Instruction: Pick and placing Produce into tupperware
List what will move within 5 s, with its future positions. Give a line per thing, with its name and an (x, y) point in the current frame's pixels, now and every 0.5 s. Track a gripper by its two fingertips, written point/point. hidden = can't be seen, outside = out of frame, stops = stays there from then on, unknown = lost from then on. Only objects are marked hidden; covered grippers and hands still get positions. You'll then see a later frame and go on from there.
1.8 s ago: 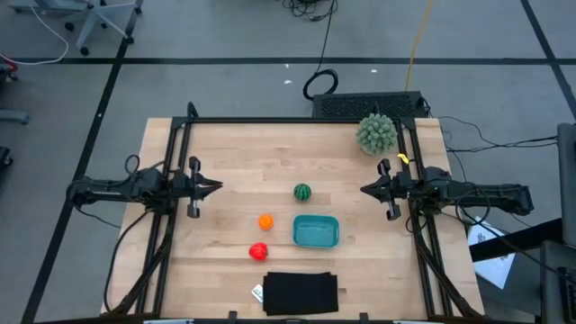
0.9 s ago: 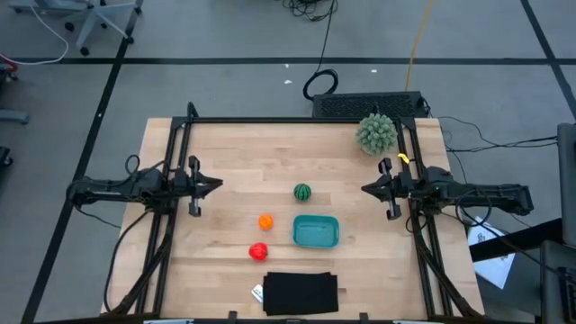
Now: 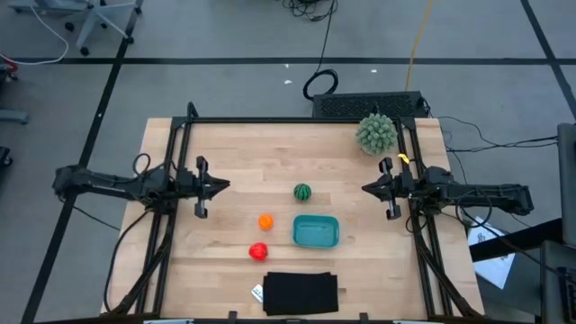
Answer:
robot's left gripper: (231, 183)/(231, 185) (247, 192)/(246, 195) (259, 213)/(258, 215) (259, 216)/(259, 218) (261, 211)/(261, 214) (263, 218)/(263, 220) (262, 217)/(262, 220) (247, 214)/(247, 216) (244, 212)/(244, 215) (244, 206)/(243, 224) (251, 219)/(248, 240)

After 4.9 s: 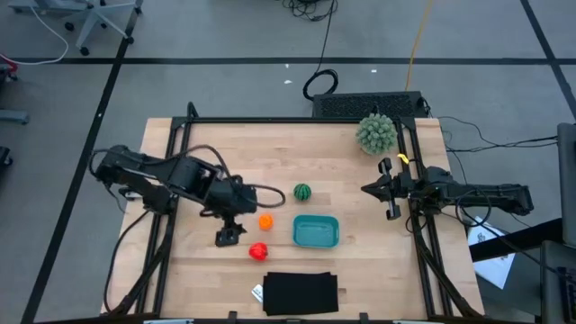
red toy fruit: (258, 251) (258, 251) (258, 251) (258, 251) (258, 251) (258, 251) (258, 251) (258, 251) (257, 244) (250, 222) (255, 217)
robot's left gripper: (249, 213)/(247, 234) (264, 232)/(258, 253) (264, 233)/(259, 253) (264, 241)/(260, 260) (262, 242)/(260, 261) (262, 243)/(259, 261) (262, 243)/(259, 261) (265, 243)/(261, 261) (260, 232)/(257, 251) (253, 210)/(250, 230) (253, 204)/(251, 223)

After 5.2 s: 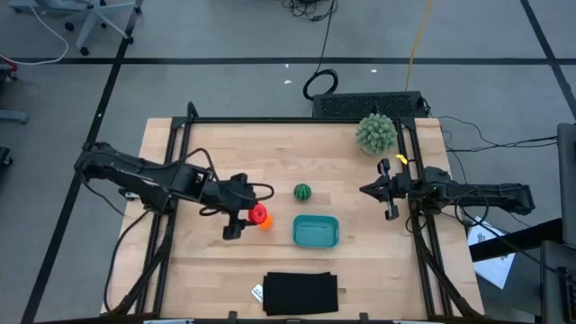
red toy fruit: (257, 214) (274, 211) (303, 210) (307, 214) (313, 215) (316, 219) (313, 229) (311, 231) stops
robot's left gripper: (260, 203)/(258, 223) (277, 201)/(274, 220) (305, 199)/(301, 218) (311, 202)/(306, 221) (317, 200)/(310, 220) (321, 212)/(312, 229) (320, 222)/(308, 236) (318, 224)/(306, 237) stops

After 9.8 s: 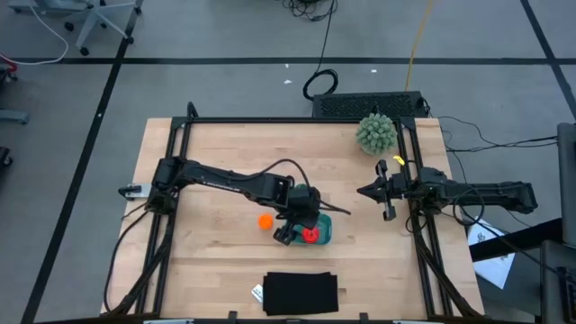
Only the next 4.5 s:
robot's left gripper: (312, 214)/(302, 233) (308, 208)/(306, 213) (303, 204)/(303, 204) (298, 206)/(298, 206) (297, 210)/(297, 210) (299, 207)/(299, 207) (303, 199)/(303, 200) (294, 190)/(294, 190) (280, 188)/(280, 188) (264, 165)/(264, 165)

